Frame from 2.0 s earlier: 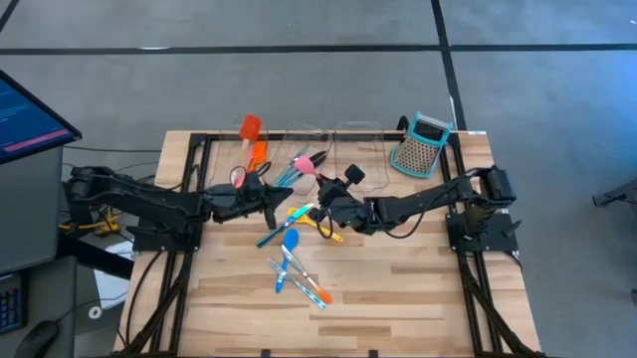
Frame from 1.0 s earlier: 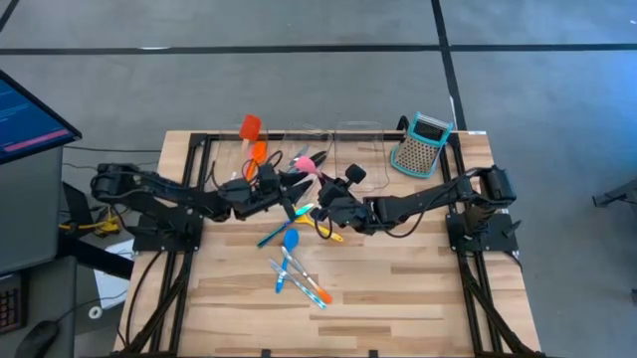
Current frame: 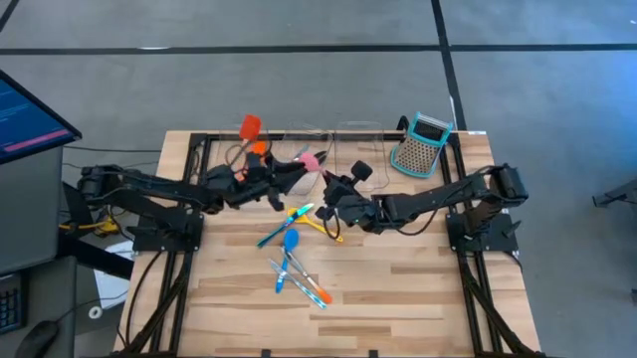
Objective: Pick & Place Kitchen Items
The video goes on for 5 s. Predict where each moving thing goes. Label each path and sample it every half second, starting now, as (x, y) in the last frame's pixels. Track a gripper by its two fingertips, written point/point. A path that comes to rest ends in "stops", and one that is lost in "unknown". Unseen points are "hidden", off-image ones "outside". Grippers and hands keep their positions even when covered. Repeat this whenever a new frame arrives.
pink spatula: (326, 176) (330, 177) (332, 175) (331, 175) (326, 181) (327, 182) (327, 182) (316, 176) (288, 166) (260, 162) (239, 159)
robot's left gripper: (305, 163)/(306, 168) (305, 167)/(307, 170) (315, 170)/(317, 173) (316, 170)/(317, 174) (322, 162)/(324, 166) (325, 165)/(326, 167) (328, 170)/(328, 170) (322, 165)/(322, 166) (281, 146)/(281, 146) (250, 136)/(251, 136) (247, 136)/(247, 136)
robot's right gripper: (324, 174)/(325, 173) (329, 176)/(330, 174) (332, 174)/(333, 173) (328, 175)/(329, 174) (326, 180)/(327, 179) (327, 180)/(328, 179) (327, 181)/(328, 179) (327, 195)/(336, 179) (340, 194)/(343, 189) (342, 232)/(342, 231) (341, 250)/(341, 250)

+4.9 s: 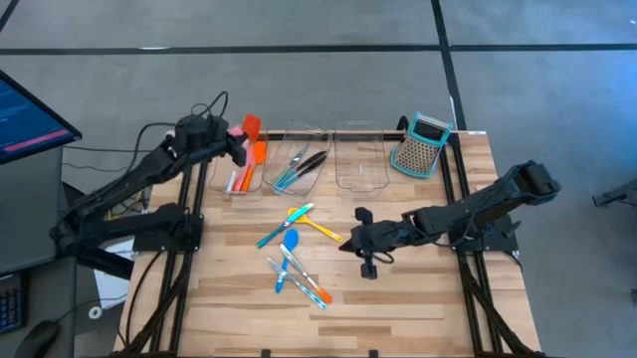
robot's left gripper: (247, 134)/(247, 134) (250, 139)/(250, 139) (256, 150)/(256, 151) (258, 143)/(259, 144) (255, 139)/(259, 141) (240, 117)/(243, 119) (229, 139)/(229, 140) (227, 177)/(227, 177) (237, 185)/(237, 185) (254, 191)/(254, 191) (251, 218)/(251, 218)
robot's right gripper: (340, 250)/(340, 249) (344, 253)/(344, 253) (344, 253)/(344, 253) (343, 246)/(343, 246) (343, 245)/(343, 245) (342, 245)/(342, 245) (340, 244)/(340, 244) (339, 238)/(339, 238) stops

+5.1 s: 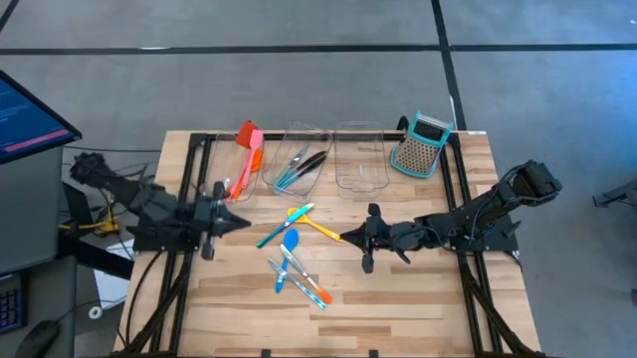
robot's left gripper: (251, 224)/(251, 224) (252, 250)/(252, 250) (263, 255)/(263, 255) (264, 252)/(264, 252) (255, 253)/(255, 253) (250, 252)/(250, 252) stops
robot's right gripper: (340, 237)/(340, 237) (338, 236)/(338, 236) (339, 242)/(339, 242) (329, 247)/(329, 247) (312, 255)/(312, 255) (299, 270)/(299, 270) (296, 286)/(296, 286) (302, 269)/(302, 269) (301, 265)/(303, 261) stops

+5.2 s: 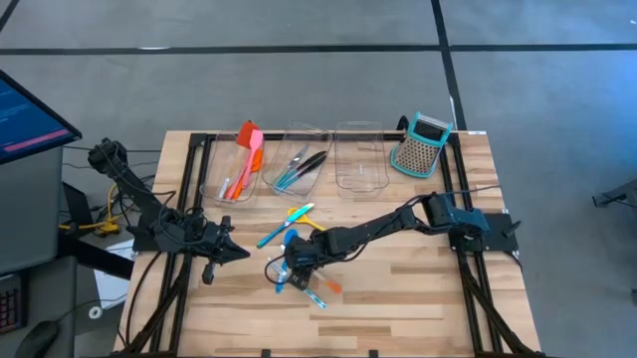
orange-handled knife: (312, 270) (314, 266) (314, 266) (313, 266) (313, 266) (313, 266) (314, 266) (309, 251) (307, 226) (306, 207) (320, 207)
robot's left gripper: (250, 255)/(250, 255) (250, 255)/(250, 255) (250, 255)/(250, 255) (250, 255)/(250, 255) (250, 255)/(250, 255) (250, 255)/(250, 255) (250, 255)/(250, 255) (250, 255)/(250, 255) (250, 255)/(250, 255) (250, 251)/(250, 252) (259, 222)/(259, 222)
robot's right gripper: (296, 271)/(302, 259) (299, 267)/(304, 259) (301, 264)/(303, 260) (302, 264)/(303, 261) (299, 265)/(301, 262) (301, 264)/(301, 263) (300, 263)/(300, 263) (293, 256)/(293, 256) (296, 220)/(296, 220) (298, 206)/(298, 206) (314, 202)/(314, 202)

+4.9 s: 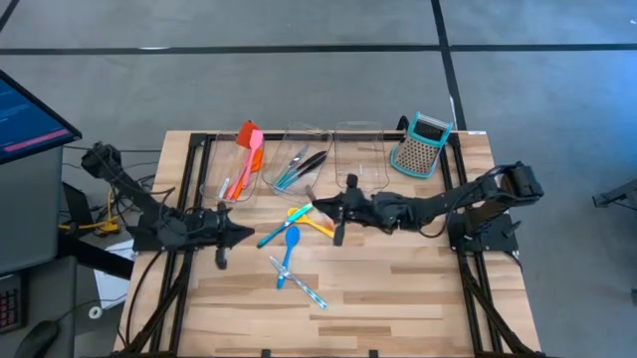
orange-handled knife: (320, 208) (320, 205) (320, 204) (320, 203) (320, 204) (320, 205) (320, 205) (320, 205) (320, 205) (319, 204) (309, 191)
robot's left gripper: (255, 230)/(255, 230) (289, 215)/(289, 215) (307, 220)/(307, 220) (314, 206)/(314, 206) (323, 212)/(322, 220) (325, 212)/(325, 222) (333, 208)/(333, 219) (333, 209)/(333, 218) (333, 213)/(333, 214) (333, 214)/(333, 214) (317, 199)/(317, 199)
robot's right gripper: (312, 202)/(312, 202) (314, 198)/(314, 198) (315, 197)/(315, 197) (316, 199)/(316, 199) (315, 200)/(315, 200) (315, 201)/(315, 201) (315, 201)/(315, 201) (315, 201)/(315, 201) (315, 201)/(315, 201) (315, 201)/(315, 201) (328, 199)/(329, 195)

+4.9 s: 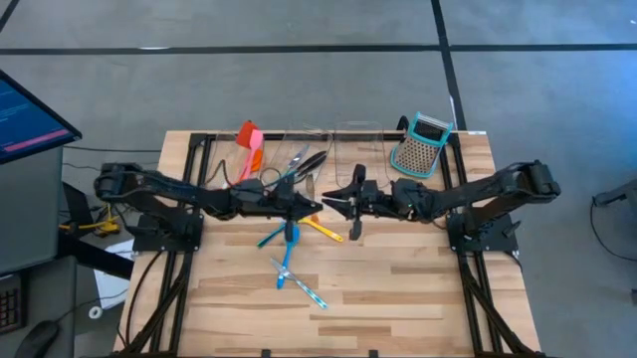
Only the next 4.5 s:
orange-handled knife: (313, 200) (294, 156) (294, 135) (297, 146) (297, 158) (299, 160) (307, 167) (312, 173) stops
robot's left gripper: (323, 206)/(323, 206) (299, 163)/(299, 163) (303, 145)/(303, 145) (296, 159)/(296, 160) (297, 172)/(297, 172) (301, 169)/(301, 169) (299, 165)/(301, 167) (307, 155)/(307, 155) (288, 157)/(288, 157) (255, 205)/(255, 205)
robot's right gripper: (322, 200)/(322, 195) (360, 201)/(360, 199) (376, 216)/(376, 216) (387, 226)/(387, 226) stops

